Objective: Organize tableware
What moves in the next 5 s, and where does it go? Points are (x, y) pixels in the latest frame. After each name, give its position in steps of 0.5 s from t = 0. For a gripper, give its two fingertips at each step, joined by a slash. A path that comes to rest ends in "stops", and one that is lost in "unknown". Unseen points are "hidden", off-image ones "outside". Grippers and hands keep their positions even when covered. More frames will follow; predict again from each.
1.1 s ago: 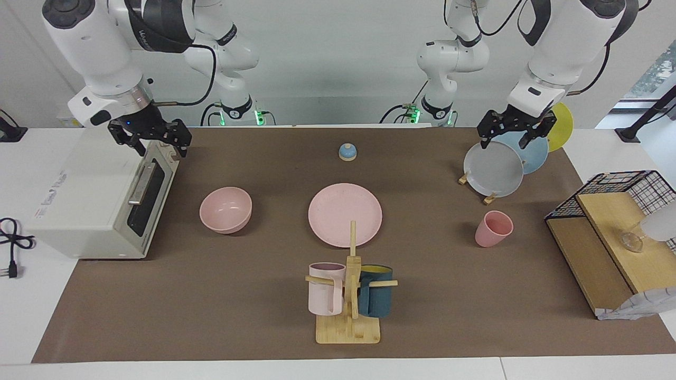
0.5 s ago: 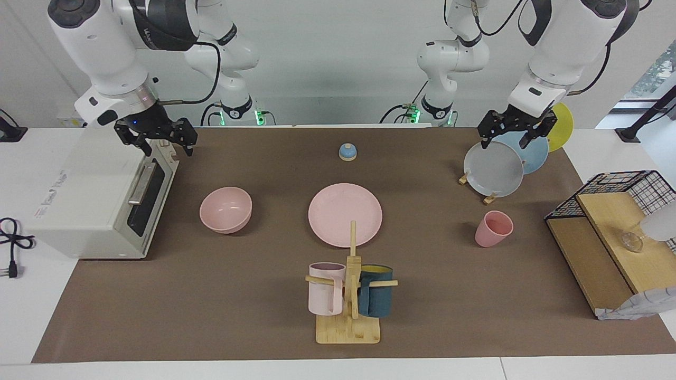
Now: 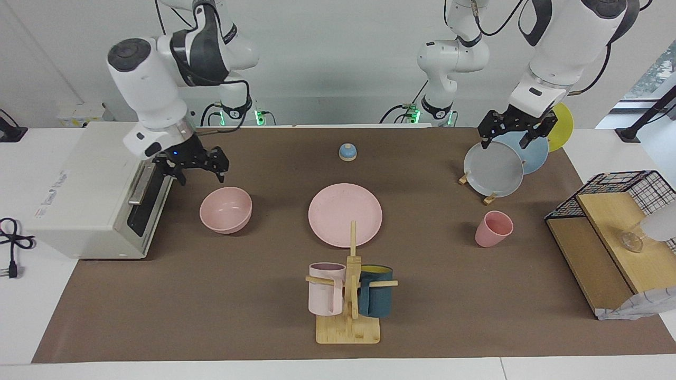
pink bowl: (225, 210) (225, 210) (225, 210) (225, 210) (227, 217) (297, 188) (333, 208) (350, 198) (348, 205) stops
robot's left gripper: (486, 146)/(522, 146) (486, 148)/(522, 147) (477, 175)/(510, 173) (478, 172)/(511, 170) (479, 169)/(512, 167) (485, 181)/(517, 179) (482, 225)/(511, 221) (477, 230)/(506, 226) (474, 232)/(500, 228) (479, 233)/(487, 232) (487, 226)/(488, 226)
robot's right gripper: (184, 182)/(219, 180) (238, 210)/(270, 206) (239, 210)/(269, 205) (247, 213)/(262, 210) (251, 214)/(253, 213) (324, 188)/(326, 187) (358, 210)/(359, 210) (372, 202)/(373, 201) (366, 205)/(373, 205) (333, 197)/(366, 199) (224, 167)/(263, 169)

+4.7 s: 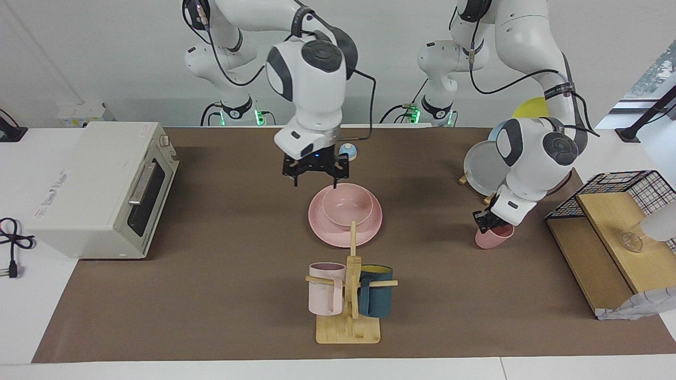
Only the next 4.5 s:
pink cup without handle: (494, 231) (496, 211) (422, 201) (361, 194) (353, 200) stops
robot's left gripper: (484, 232)/(485, 232) (485, 208)/(487, 207) (390, 184)/(392, 183) (346, 198)/(347, 197) (338, 204)/(340, 203) (339, 210)/(340, 209) (333, 212)/(350, 206) (402, 189)/(432, 178) (491, 149)/(525, 143) (488, 143)/(521, 138)
robot's right gripper: (297, 185)/(332, 187) (185, 157)/(225, 158) (175, 157)/(214, 156) (168, 161)/(205, 160) (165, 162)/(202, 162) (150, 157)/(187, 157) (150, 157)/(187, 157) (144, 152)/(181, 152) stops

